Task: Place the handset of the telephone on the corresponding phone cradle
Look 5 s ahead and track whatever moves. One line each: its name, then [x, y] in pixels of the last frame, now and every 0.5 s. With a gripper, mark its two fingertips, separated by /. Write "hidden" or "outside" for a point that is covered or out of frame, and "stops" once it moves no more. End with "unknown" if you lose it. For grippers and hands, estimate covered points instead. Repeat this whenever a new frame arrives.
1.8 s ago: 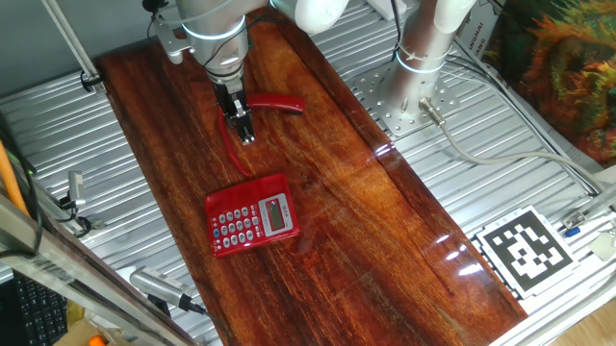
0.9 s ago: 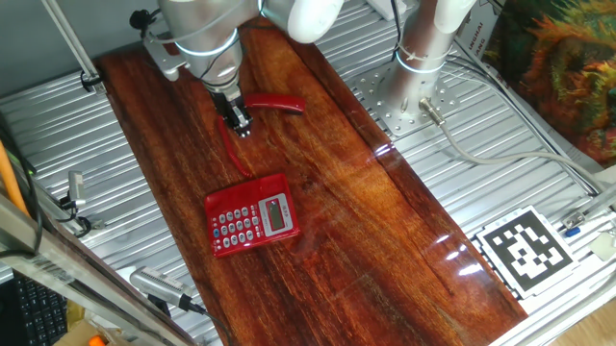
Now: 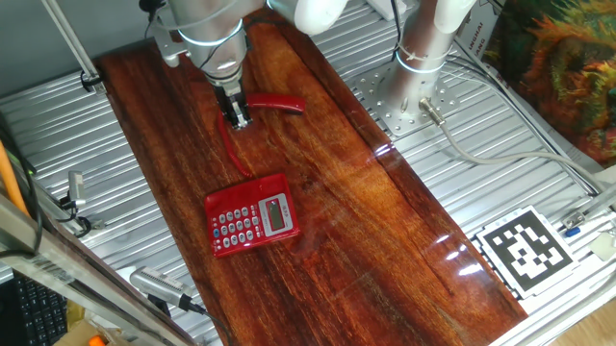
robot gripper: [243, 127]/[243, 111] [235, 110]/[235, 94] [227, 93]/[227, 78] [218, 76]/[219, 62] [229, 82]/[229, 67] [238, 86]/[237, 71] [244, 93]/[243, 77] [253, 105]/[251, 88] [254, 109]/[252, 91] [255, 111]/[253, 94] [256, 113]/[254, 96]

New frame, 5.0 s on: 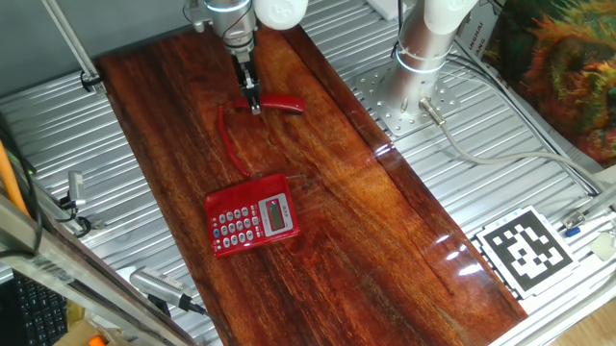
red telephone handset: [269, 102] [269, 103] [261, 102] [250, 100] [239, 97] [236, 103] [233, 110] [229, 116] stops
robot gripper: [256, 113]/[254, 96] [256, 113]/[254, 99] [248, 110]/[246, 98] [237, 106]/[235, 95] [225, 102]/[223, 92] [222, 107]/[220, 97] [220, 113]/[218, 103] [219, 118]/[218, 108] stops

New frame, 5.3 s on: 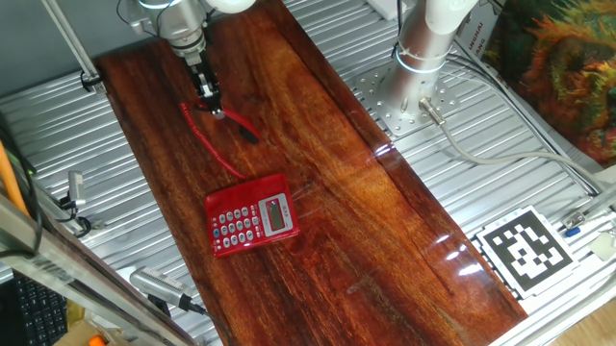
red telephone handset: [227, 118] [223, 123] [222, 122] [222, 121] [225, 129] [230, 134] [238, 146] [249, 161] [255, 162] [257, 160] [254, 163]
robot gripper: [219, 118]/[218, 109] [215, 123]/[213, 113] [214, 122]/[213, 113] [214, 121]/[212, 111] [217, 130]/[215, 120] [220, 135]/[218, 125] [227, 148]/[226, 138] [238, 166]/[236, 155] [245, 166]/[243, 156] [250, 164]/[248, 153] [245, 167]/[243, 156]

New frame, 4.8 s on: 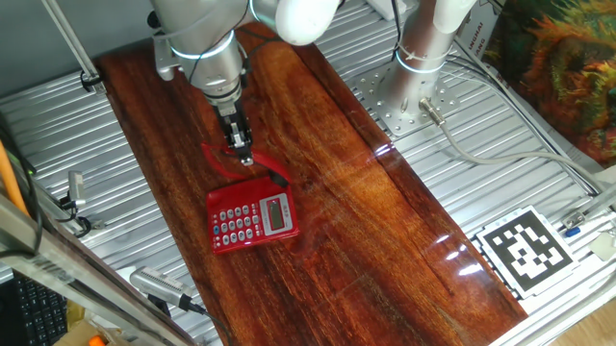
red telephone handset: [256, 161] [250, 166] [248, 169] [242, 177] [238, 181] [236, 184] [237, 185] [241, 186] stops
robot gripper: [247, 164]/[245, 154] [241, 170]/[239, 161] [234, 175]/[232, 165] [226, 185]/[224, 176] [220, 192]/[219, 182] [216, 198]/[215, 187] [217, 201]/[216, 190] [222, 204]/[220, 192] stops

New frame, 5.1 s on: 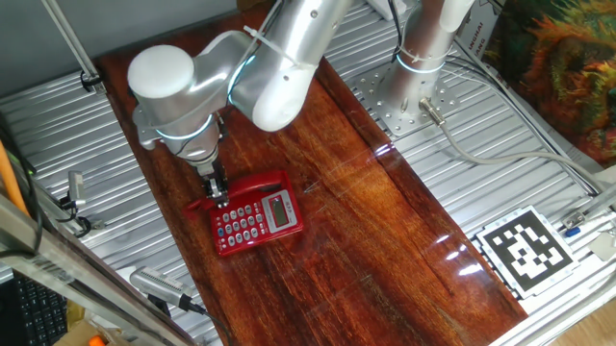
robot gripper: [223, 206]/[221, 194] [224, 204]/[223, 192] [225, 203]/[223, 191] [225, 205]/[223, 192] [228, 203]/[225, 186] [231, 197]/[227, 180] stops

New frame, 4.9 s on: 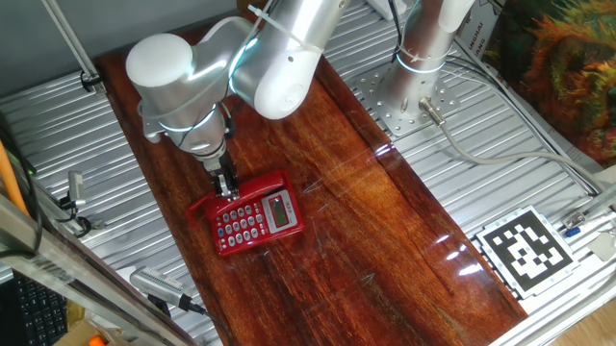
red telephone handset: [244, 191] [244, 191] [244, 191] [244, 191] [244, 191] [244, 191] [244, 191] [243, 190] [241, 190] [230, 194] [224, 195]

